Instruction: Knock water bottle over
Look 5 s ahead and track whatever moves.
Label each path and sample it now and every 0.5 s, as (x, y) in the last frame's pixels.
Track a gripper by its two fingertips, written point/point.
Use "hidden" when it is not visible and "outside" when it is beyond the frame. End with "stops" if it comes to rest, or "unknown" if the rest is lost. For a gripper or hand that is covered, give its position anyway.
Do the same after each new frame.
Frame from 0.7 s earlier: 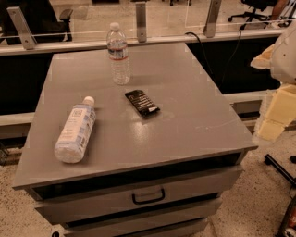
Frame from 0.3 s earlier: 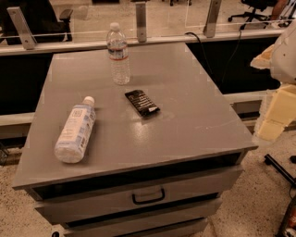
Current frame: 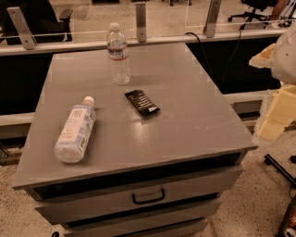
robot gripper with yellow fingers: (258, 141)/(250, 63) (237, 106)/(234, 31) (217, 81)/(218, 10) (197, 65)/(201, 0) (177, 56)/(187, 0) (157, 46)/(173, 0) (136, 41)/(155, 2) (116, 39)/(136, 7) (111, 46)/(129, 16) (109, 53)/(126, 24) (107, 59)/(124, 30)

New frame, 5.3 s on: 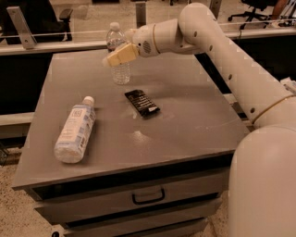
clear water bottle with red-striped label: (119, 56) (119, 56) (119, 56) (116, 57) (125, 54) (138, 48) (152, 43) (162, 49) (166, 60) (165, 62) (159, 59)
robot gripper with yellow fingers: (105, 62)/(123, 34) (105, 66)/(122, 43) (105, 67)/(120, 50) (106, 64)/(115, 53) (116, 59)/(123, 51) (130, 55)/(137, 46) (144, 50)/(150, 41) (156, 57)/(160, 47) (162, 68)/(166, 56) (161, 70)/(165, 57) (155, 68)/(159, 56)

